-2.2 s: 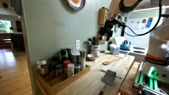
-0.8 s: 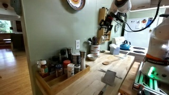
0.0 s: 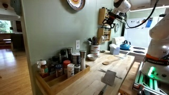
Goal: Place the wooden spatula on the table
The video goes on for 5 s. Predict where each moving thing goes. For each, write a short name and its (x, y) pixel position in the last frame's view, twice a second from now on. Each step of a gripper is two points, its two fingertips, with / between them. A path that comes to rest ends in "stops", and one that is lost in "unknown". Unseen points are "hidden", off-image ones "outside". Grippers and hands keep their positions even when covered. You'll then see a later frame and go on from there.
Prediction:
gripper: (109, 31)/(103, 28) (108, 31)/(102, 28) (108, 34)/(102, 31) (108, 36)/(102, 34) (106, 38)/(101, 36) (104, 38)/(99, 36) (103, 38)/(97, 36) (102, 39)/(97, 37) (104, 39)/(99, 37) (104, 40)/(100, 38) (103, 40)/(101, 40)

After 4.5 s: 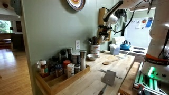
wooden spatula: (97, 44) (97, 44) (97, 44) (98, 42) (98, 39) (100, 36) (103, 33) (107, 31) (109, 33) (111, 40) (111, 45)
gripper: (104, 40)/(100, 39) (103, 40)/(101, 40) (102, 39)/(101, 39) (101, 38)/(101, 37) (101, 34)/(101, 34) (103, 29)/(103, 29) (106, 26)/(106, 25) (110, 24)/(110, 24) (113, 28)/(112, 27) (115, 34)/(115, 33) (116, 39)/(115, 39)

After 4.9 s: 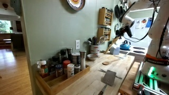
wooden spatula: (112, 45) (109, 49) (106, 53) (106, 53) (107, 52) (107, 53) (106, 54) (104, 55) (103, 56) (103, 56) (103, 58)
gripper: (116, 39)/(116, 38) (112, 44)/(112, 43) (110, 46)/(110, 46) (110, 46)/(110, 46) (111, 46)/(110, 46) (111, 47)/(111, 47) (109, 49)/(109, 48) (107, 49)/(107, 49) (106, 51)/(106, 49) (107, 53)/(106, 48) (106, 55)/(105, 51)

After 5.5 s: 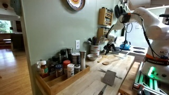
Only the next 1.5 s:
gripper: (106, 55)/(104, 52) (107, 53)/(105, 51) (111, 50)/(109, 49) (115, 45)/(112, 44)

